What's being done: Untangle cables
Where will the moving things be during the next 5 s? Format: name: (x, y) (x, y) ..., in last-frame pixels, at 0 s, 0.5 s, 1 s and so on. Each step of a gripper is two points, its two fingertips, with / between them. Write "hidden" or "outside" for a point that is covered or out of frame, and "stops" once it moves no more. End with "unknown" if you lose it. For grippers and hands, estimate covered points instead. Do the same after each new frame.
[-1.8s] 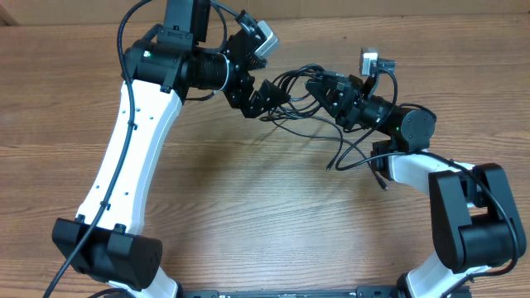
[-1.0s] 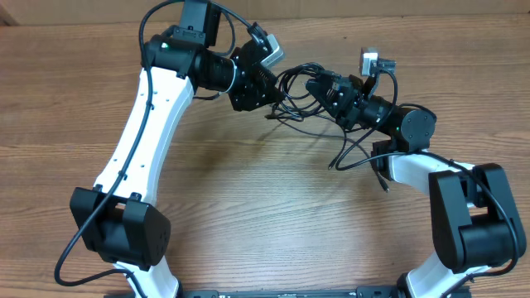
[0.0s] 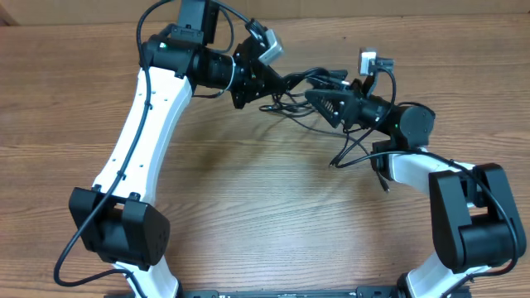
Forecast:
long black cable: (313, 106) (293, 103) (297, 104) (301, 105) (305, 106) (304, 103) (304, 100) (293, 101) (304, 108) (309, 109) (312, 109)
short black cable: (305, 106) (284, 99) (288, 101) (291, 103) (295, 104) (295, 101) (296, 98) (283, 98) (297, 106) (302, 108) (305, 107)
robot's left gripper: (284, 85)/(284, 85) (261, 75)/(261, 75) (287, 86)/(287, 86) (301, 91)/(301, 91) (295, 81)/(296, 81) (301, 81)/(301, 81) (279, 73)/(279, 73) (260, 67)/(260, 67) (296, 82)/(296, 82) (304, 82)/(304, 82) (320, 90)/(320, 91)
robot's right gripper: (307, 90)/(308, 74) (303, 86)/(305, 89) (307, 81)/(304, 85) (309, 76)/(308, 81) (311, 73)/(311, 80) (310, 75)/(311, 82) (309, 75)/(309, 80) (307, 79)/(307, 84) (309, 76)/(309, 81) (309, 78)/(310, 84) (309, 83)/(311, 90)

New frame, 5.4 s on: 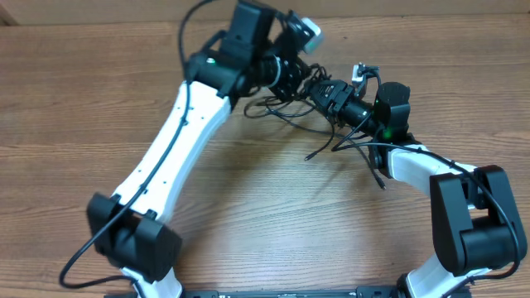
long black cable: (306, 106) (301, 121) (305, 128) (308, 135) (310, 137) (310, 137) (310, 137) (310, 136) (310, 132) (318, 126) (332, 119)
short black cable: (298, 104) (282, 126) (286, 142) (291, 158) (292, 164) (292, 164) (292, 164) (293, 162) (293, 158) (303, 143) (320, 123)
robot's left gripper: (307, 70)/(307, 70) (279, 42)/(279, 42) (266, 75)/(266, 75) (279, 126)/(286, 138) (296, 147)/(302, 162) (291, 146)/(299, 168) (295, 162)/(301, 184) (297, 173)/(301, 194) (296, 184)/(297, 184) (313, 130)/(313, 130) (325, 104)/(325, 104)
robot's right gripper: (308, 85)/(312, 93) (310, 88)/(316, 96) (311, 86)/(317, 96) (347, 73)/(353, 92) (365, 77)/(370, 98) (368, 78)/(373, 99) (368, 78)/(373, 99) (368, 78)/(373, 99) (368, 79)/(373, 100) (366, 79)/(371, 100) (358, 82)/(364, 101)

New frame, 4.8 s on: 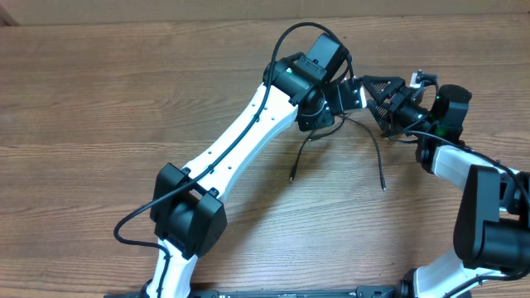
long black cable: (330, 120) (333, 116) (331, 108) (328, 111) (327, 118) (315, 123) (303, 127) (307, 130) stops
short black cable: (318, 126) (321, 117) (321, 102) (317, 106) (314, 117) (298, 131) (282, 146) (287, 150) stops
robot's left gripper: (322, 110)/(322, 110) (328, 94)/(328, 94) (316, 66)/(316, 66) (310, 94)/(311, 94) (320, 94)/(321, 95) (303, 46)/(303, 47) (285, 84)/(292, 91) (270, 127)/(280, 148) (280, 141)/(285, 176) (291, 154)/(293, 181) (287, 156)/(289, 177)
robot's right gripper: (362, 81)/(367, 101) (345, 83)/(351, 100) (318, 95)/(327, 109) (322, 87)/(331, 100) (328, 95)/(341, 115) (327, 97)/(341, 117) (327, 98)/(341, 116) (336, 96)/(350, 116) stops

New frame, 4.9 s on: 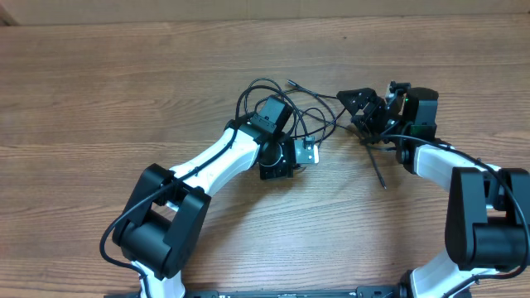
long black cable: (308, 130) (308, 130) (306, 125) (304, 121) (301, 116) (301, 116) (305, 113) (307, 110) (309, 111) (311, 112) (311, 116)
short black cable: (287, 151) (287, 151) (288, 143) (288, 135) (289, 127) (289, 127) (294, 122) (297, 117) (300, 116) (302, 116) (303, 125)
robot's left gripper: (288, 158)/(289, 175) (288, 158)/(290, 174) (290, 161)/(290, 161) (303, 126)/(303, 126) (297, 124)/(297, 124) (297, 120)/(297, 121) (303, 106)/(304, 106) (310, 60)/(310, 60) (304, 73)/(304, 73) (312, 102)/(312, 102) (322, 84)/(327, 93)
robot's right gripper: (340, 96)/(353, 116) (339, 96)/(352, 117) (339, 97)/(352, 117) (329, 100)/(342, 118) (325, 99)/(337, 115) (321, 101)/(332, 116) (312, 105)/(325, 121) (312, 110)/(326, 126) (313, 109)/(327, 124) (318, 94)/(330, 109) (317, 106)/(330, 123)

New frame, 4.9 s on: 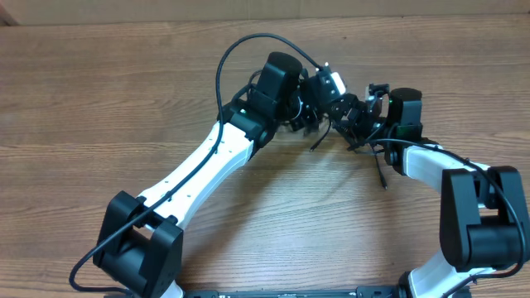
long black cable: (311, 113) (308, 124) (305, 117) stops
short black cable: (303, 118) (301, 150) (302, 153) (302, 153) (302, 153) (302, 153) (302, 150) (308, 153) stops
robot's left gripper: (322, 89)/(324, 94) (310, 87)/(321, 107) (301, 136)/(314, 166) (300, 147)/(311, 178) (309, 159)/(316, 189) (308, 159)/(314, 183) (302, 167)/(302, 167) (319, 115)/(322, 121) (310, 113)/(321, 141) (318, 148)/(328, 173) (320, 156)/(329, 179)
robot's right gripper: (319, 105)/(333, 123) (312, 109)/(327, 125) (350, 103)/(363, 124) (354, 102)/(367, 124) (373, 100)/(385, 123) (373, 100)/(384, 123) (373, 100)/(384, 123) (372, 102)/(383, 125) (367, 100)/(375, 121) (368, 101)/(379, 123) (370, 101)/(382, 122)

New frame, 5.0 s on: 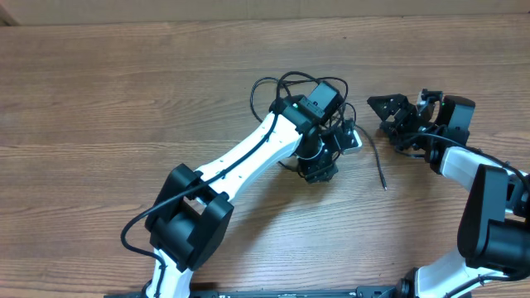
long black cable: (306, 117) (306, 117) (306, 117) (308, 113) (311, 110) (308, 104) (299, 98) (300, 94) (308, 90) (318, 92) (326, 93)
short black cable: (311, 154) (311, 154) (311, 154) (315, 144) (316, 134) (312, 131) (308, 130) stops
robot's left gripper: (320, 156)/(329, 179) (320, 162)/(326, 178) (322, 171)/(323, 174) (324, 153)/(324, 153) (346, 105)/(346, 105) (329, 48)/(329, 48) outside outside outside outside outside
robot's right gripper: (370, 101)/(382, 122) (373, 103)/(385, 124) (373, 103)/(385, 124) (371, 105)/(382, 127) (343, 110)/(356, 129) (335, 113)/(348, 130) (335, 113)/(348, 130) (323, 100)/(336, 102) (301, 92)/(314, 66) (297, 85)/(313, 53) (298, 64)/(300, 61)

